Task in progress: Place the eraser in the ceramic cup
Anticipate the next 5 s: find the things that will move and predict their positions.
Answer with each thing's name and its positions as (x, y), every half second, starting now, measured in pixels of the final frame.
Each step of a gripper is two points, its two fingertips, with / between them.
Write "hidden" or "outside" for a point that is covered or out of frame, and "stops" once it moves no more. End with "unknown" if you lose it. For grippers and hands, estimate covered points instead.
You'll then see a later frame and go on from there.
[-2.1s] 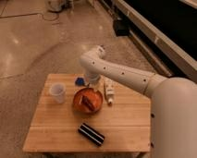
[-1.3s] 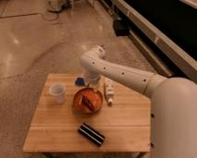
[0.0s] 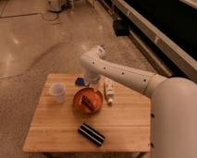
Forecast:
robot's right gripper: (95, 91)/(83, 83) (96, 94)/(83, 88) (99, 103)/(84, 101) (98, 114)/(82, 114) (98, 117)/(83, 119) (98, 117)/(83, 119) (91, 121)/(75, 124) (85, 124)/(71, 132) (90, 123)/(75, 135) (92, 124)/(74, 140) (91, 124)/(74, 139)

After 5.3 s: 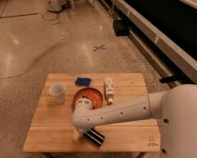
black eraser with white stripes: (91, 134) (91, 136) (89, 130) (88, 124) (87, 114) (86, 109) (84, 105) (80, 95) (74, 87) (66, 79) (60, 76)
robot's right gripper: (91, 125)/(75, 138) (86, 128)/(80, 133) (84, 124)/(83, 125) (81, 115)/(79, 115) (80, 102)/(79, 103) (79, 100)/(78, 101) (79, 100)/(78, 100) (74, 87)/(72, 87) (69, 76)/(68, 76) (61, 68)/(60, 68) (52, 68)/(51, 68)

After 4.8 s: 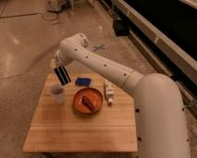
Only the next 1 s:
black eraser with white stripes: (62, 74) (57, 78) (56, 82)
robot's right gripper: (55, 67)/(54, 67) (50, 70)/(49, 70) (50, 73)/(46, 74)

